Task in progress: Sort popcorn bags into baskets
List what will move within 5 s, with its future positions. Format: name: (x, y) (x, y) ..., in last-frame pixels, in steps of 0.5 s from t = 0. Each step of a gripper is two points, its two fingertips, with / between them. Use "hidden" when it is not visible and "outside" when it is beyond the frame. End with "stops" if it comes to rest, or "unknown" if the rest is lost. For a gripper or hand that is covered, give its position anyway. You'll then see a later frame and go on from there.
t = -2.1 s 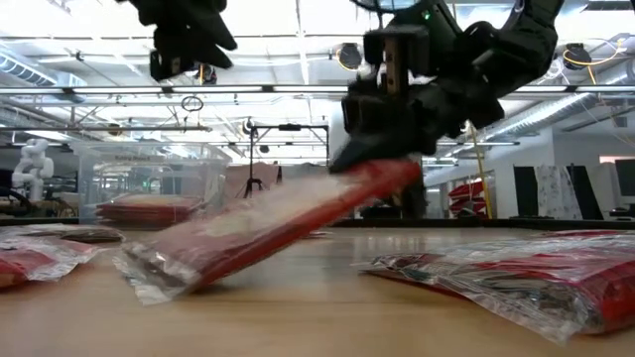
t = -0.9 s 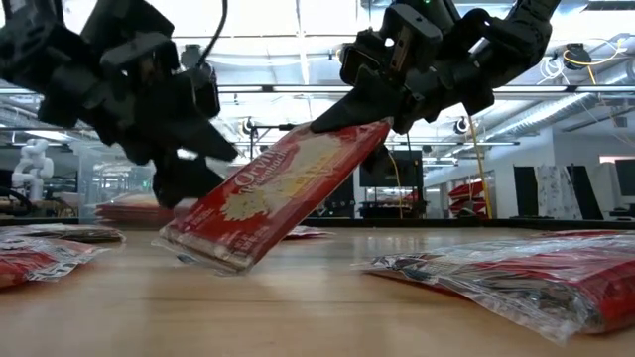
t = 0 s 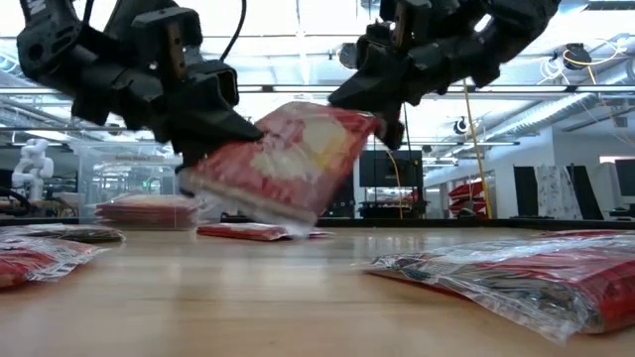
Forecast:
red popcorn bag: (283, 166) (275, 103) (277, 94) (283, 79) (302, 37) (308, 5) (301, 5) (293, 16) (255, 59) (225, 85) (177, 105)
robot's left gripper: (259, 139)/(258, 136) (252, 81)/(252, 79) (252, 68)/(252, 66) (264, 61)/(264, 57) (253, 39)/(260, 12) (256, 3)/outside outside (253, 5)/(253, 3) (223, 43)/(223, 40) (203, 62)/(204, 60) (166, 80)/(167, 79)
robot's right gripper: (334, 104)/(334, 108) (345, 22)/(348, 63) (318, 39)/(319, 73) (318, 60)/(318, 62) (337, 21)/(337, 21) outside outside (334, 6)/(335, 15) (338, 26)/(341, 41) (338, 27)/(341, 42) (339, 32)/(342, 46)

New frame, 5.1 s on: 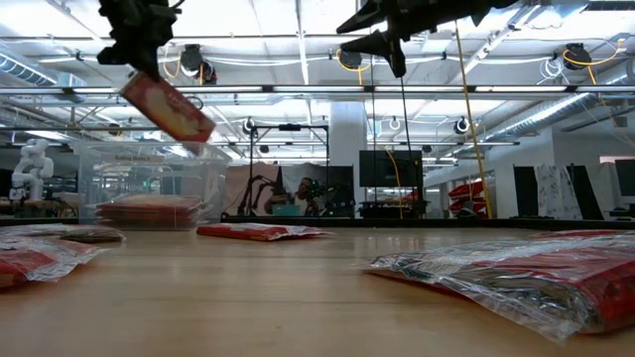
red popcorn bag: (168, 109) (164, 129) (160, 148) (159, 160) (154, 179) (146, 198) stops
robot's left gripper: (157, 83)/(158, 81) (153, 102)/(154, 101) (156, 123)/(158, 121) (157, 126)/(159, 125) (149, 129)/(157, 127) (186, 120)/(193, 115) (243, 98)/(250, 90) (261, 75)/(269, 64) (267, 67)/(276, 53) stops
robot's right gripper: (339, 34)/(343, 47) (344, 46)/(348, 60) (344, 46)/(348, 59) (344, 46)/(348, 59) (343, 46)/(347, 59) (364, 63)/(370, 77) (478, 91)/(486, 112) (557, 134)/(529, 160) (576, 191)/(537, 205) (585, 232)/(546, 239) (543, 238)/(542, 238)

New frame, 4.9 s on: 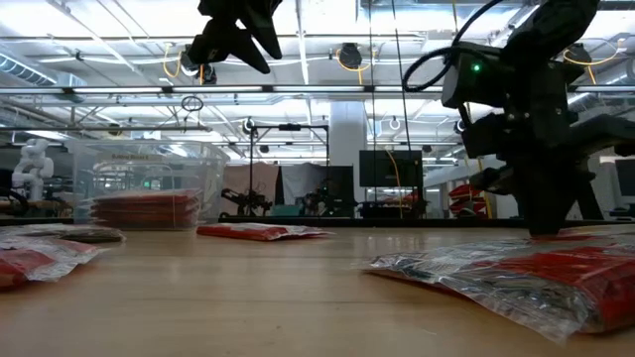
red popcorn bag: (591, 234) (541, 229) (501, 235) (501, 235) (497, 235) (488, 233) (463, 228) (451, 219) (445, 210) (436, 214) (427, 226)
robot's left gripper: (268, 72)/(278, 58) (268, 73)/(278, 60) (269, 74)/(278, 62) (267, 72)/(277, 59) (269, 77)/(278, 64) (270, 78)/(279, 66) (304, 106)/(315, 95) (351, 177)/(365, 165) (375, 224)/(389, 215) stops
robot's right gripper: (550, 239)/(546, 240) (459, 215)/(459, 215) (429, 206)/(429, 206) (504, 202)/(521, 218) (519, 212)/(534, 228) (554, 250)/(557, 253) (512, 217)/(512, 217) (506, 183)/(506, 183) (501, 171)/(501, 171) (470, 170)/(477, 185) (456, 188)/(476, 216)

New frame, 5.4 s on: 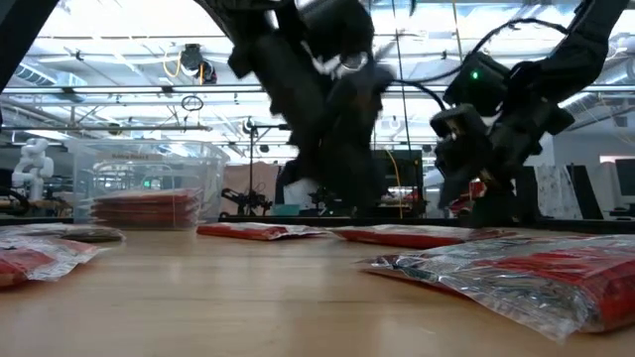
red popcorn bag: (421, 236) (420, 221) (419, 206) (396, 120) (372, 26) (380, 2) (380, 2) (379, 1) (352, 4) (288, 24) (228, 69)
robot's left gripper: (364, 208)/(376, 198) (369, 236)/(380, 230) (359, 223)/(370, 216) (316, 95)/(326, 84) (334, 7)/outside (332, 7)/outside outside outside outside (260, 20)/(261, 19) (207, 62)/(208, 61)
robot's right gripper: (442, 204)/(462, 229) (439, 212)/(456, 239) (432, 210)/(433, 211) (392, 117)/(393, 118) (386, 26)/(386, 28) outside outside outside outside/(389, 10) (380, 24)/(382, 44) (379, 38)/(382, 58)

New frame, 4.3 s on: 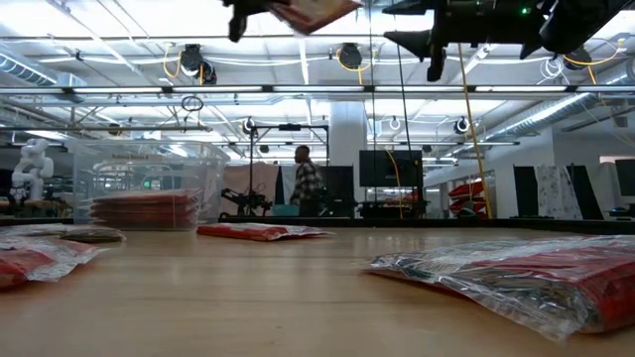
red popcorn bag: (313, 8) (251, 48) (192, 100) (169, 121) (153, 161) (146, 189) stops
robot's left gripper: (290, 6)/(290, 3) (227, 42)/(227, 40) (172, 86)/(173, 86) (143, 100)/(143, 100) (144, 124)/(144, 124) (141, 133)/(139, 131) (150, 130)/(152, 127) (174, 112)/(177, 108) (163, 40)/(163, 28) (222, 7)/outside (205, 16)/outside
robot's right gripper: (383, 13)/(384, 34) (379, 34)/(381, 54) (380, 47)/(383, 66) (381, 52)/(385, 71) (381, 52)/(385, 71) (380, 52)/(385, 71) (381, 54)/(385, 74) (384, 57)/(386, 81) (410, 40)/(411, 70) (465, 6)/(470, 45) (603, 93)/(620, 123)

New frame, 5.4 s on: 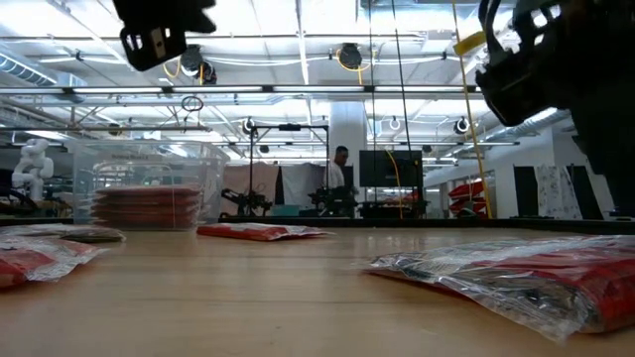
red popcorn bag: (531, 280) (509, 291) (448, 265) (387, 239) (375, 219) (380, 213) (388, 198) (364, 151) (309, 106) (293, 95) (277, 84)
robot's left gripper: (207, 31)/(205, 8) (219, 39)/(216, 17) (224, 81)/(222, 65) (242, 125)/(246, 108) (303, 158)/(310, 142) (323, 190)/(351, 161) (378, 198)/(386, 167) (367, 125)/(368, 117) (293, 83)/(294, 82) (281, 72)/(281, 73) (271, 83)/(271, 85)
robot's right gripper: (605, 160)/(628, 195) (562, 244)/(590, 273) (451, 249)/(452, 250) (392, 200)/(392, 201) (388, 159)/(388, 159) (388, 159)/(388, 159) (383, 154)/(383, 154) (381, 96)/(383, 100) (380, 10)/(386, 34) outside/(340, 27) (310, 50)/(311, 78)

